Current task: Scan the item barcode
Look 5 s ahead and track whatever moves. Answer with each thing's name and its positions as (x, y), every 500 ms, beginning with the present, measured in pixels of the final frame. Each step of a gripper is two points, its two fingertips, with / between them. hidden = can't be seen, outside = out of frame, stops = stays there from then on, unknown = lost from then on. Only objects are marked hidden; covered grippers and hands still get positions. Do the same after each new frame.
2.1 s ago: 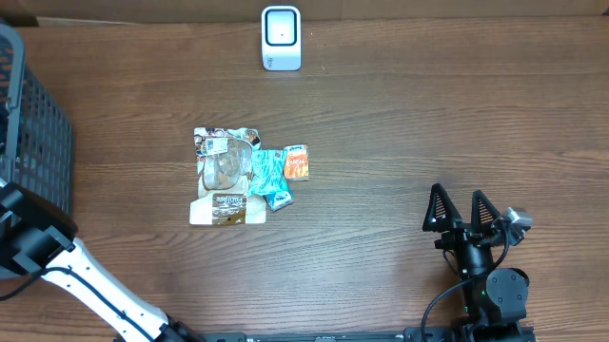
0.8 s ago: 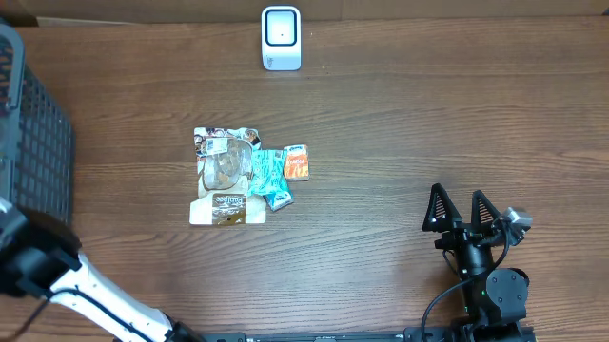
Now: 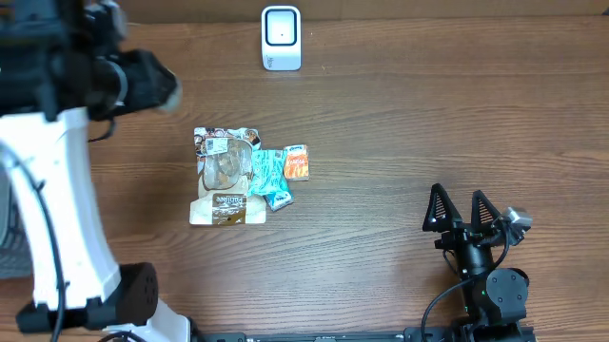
jar with green lid: (160, 92) (198, 160) (178, 174) (195, 166) (193, 171) (183, 176) stops
robot's left gripper: (137, 99)/(167, 90) (182, 157)/(207, 152) (153, 179)/(175, 169) (179, 173)/(200, 164) (185, 179)/(206, 169) (165, 191)/(198, 176) (113, 113)/(163, 95) outside/(20, 107) outside stops

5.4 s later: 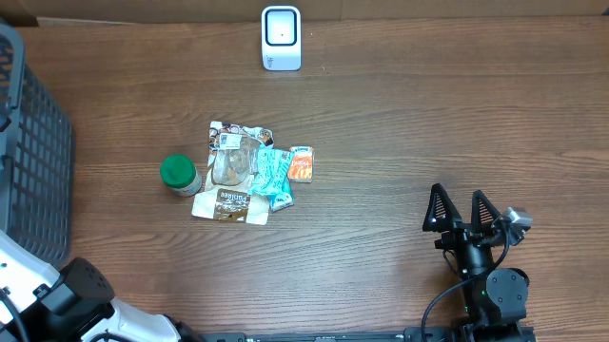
robot's left gripper: outside outside outside outside outside outside outside outside (17, 108)/(64, 71) (121, 96)/(175, 80) (154, 94)/(206, 84)
robot's right gripper: (438, 187)/(474, 192) (438, 187)/(474, 192) (438, 187)/(474, 192) (438, 187)/(474, 192) (438, 187)/(474, 192) (438, 187)/(474, 192) (439, 186)/(475, 192) (429, 190)/(465, 192) (424, 180)/(465, 184) (375, 125)/(412, 130) (303, 149)/(323, 155)

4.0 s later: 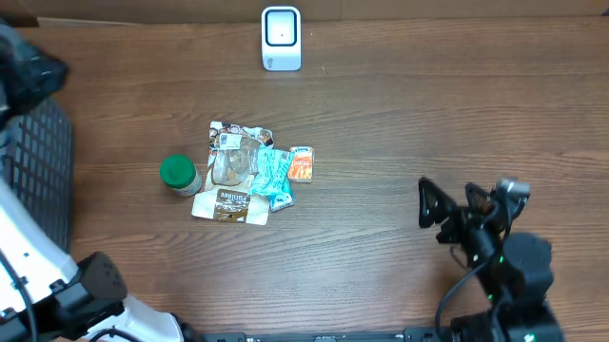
light teal wipes packet: (271, 171) (271, 171) (271, 171) (270, 171) (292, 161) (324, 168) (348, 167) (370, 163) (378, 161) (376, 161) (369, 153)
small teal tissue pack: (280, 194) (280, 194) (280, 194) (280, 194) (311, 185) (329, 185) stops
robot's left gripper: (17, 108)/(64, 71) (121, 96)/(175, 80) (154, 94)/(206, 84) (146, 95)/(199, 85) stops
robot's right gripper: (424, 180)/(465, 184) (375, 125)/(412, 130) (303, 149)/(323, 155) (274, 175)/(291, 181) (293, 171)/(296, 172) (337, 171)/(339, 170) (379, 165)/(387, 151) (392, 143)/(425, 155) (387, 166)/(404, 180) (393, 172)/(393, 172) (389, 157)/(389, 157)

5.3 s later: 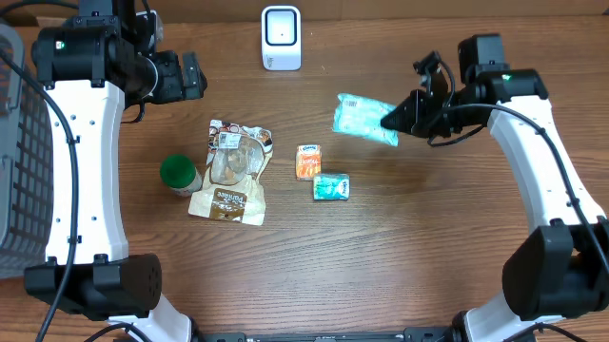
light teal wipes packet: (365, 120) (355, 107) (338, 13) hidden (303, 11) (306, 10) (296, 8) hidden (354, 17) (377, 58) (425, 122)
robot's right gripper: (385, 122)/(385, 122) (376, 111)/(376, 111) (362, 19)/(363, 19) outside (309, 12)/(309, 11) (308, 12)/(308, 9) (295, 8)/(295, 5) (293, 6)/(293, 6) outside (369, 95)/(370, 95) (460, 123)/(460, 123)

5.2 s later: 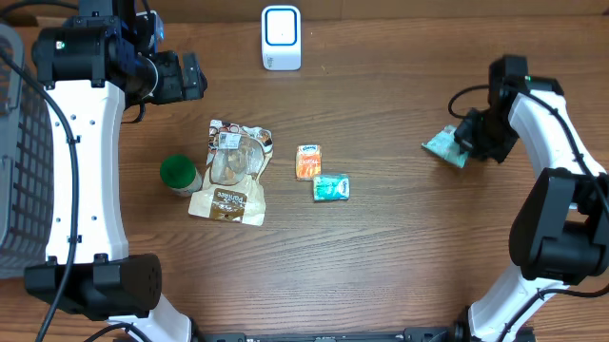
light teal wipes packet: (447, 146) (441, 153) stops
small teal tissue pack: (331, 187) (331, 187) (331, 187) (331, 187) (331, 187) (331, 187) (329, 188) (328, 188) (328, 188) (328, 194) (327, 200)
robot's right gripper: (465, 150)/(467, 151) (438, 133)/(465, 148) (403, 134)/(418, 137) (346, 133)/(387, 128) (364, 121)/(411, 115) (365, 128)/(381, 127) (348, 162)/(361, 163) (347, 179)/(360, 184) (339, 150)/(348, 153) (332, 166)/(332, 166) (349, 201)/(350, 201)

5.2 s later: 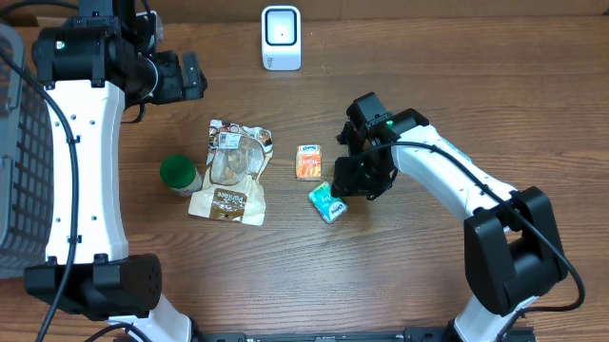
small teal tissue pack: (327, 202) (327, 202) (327, 205) (301, 159) (305, 114) (320, 73) (306, 122) hidden hidden hidden (281, 16)
robot's right gripper: (335, 194)/(350, 193) (332, 208)/(345, 205) (335, 216)/(341, 215) (310, 186)/(310, 186) (337, 93)/(337, 93) (322, 97)/(322, 98) (314, 128)/(315, 128) outside (307, 5)/(307, 5) (292, 25)/(292, 25) (295, 36)/(295, 36)

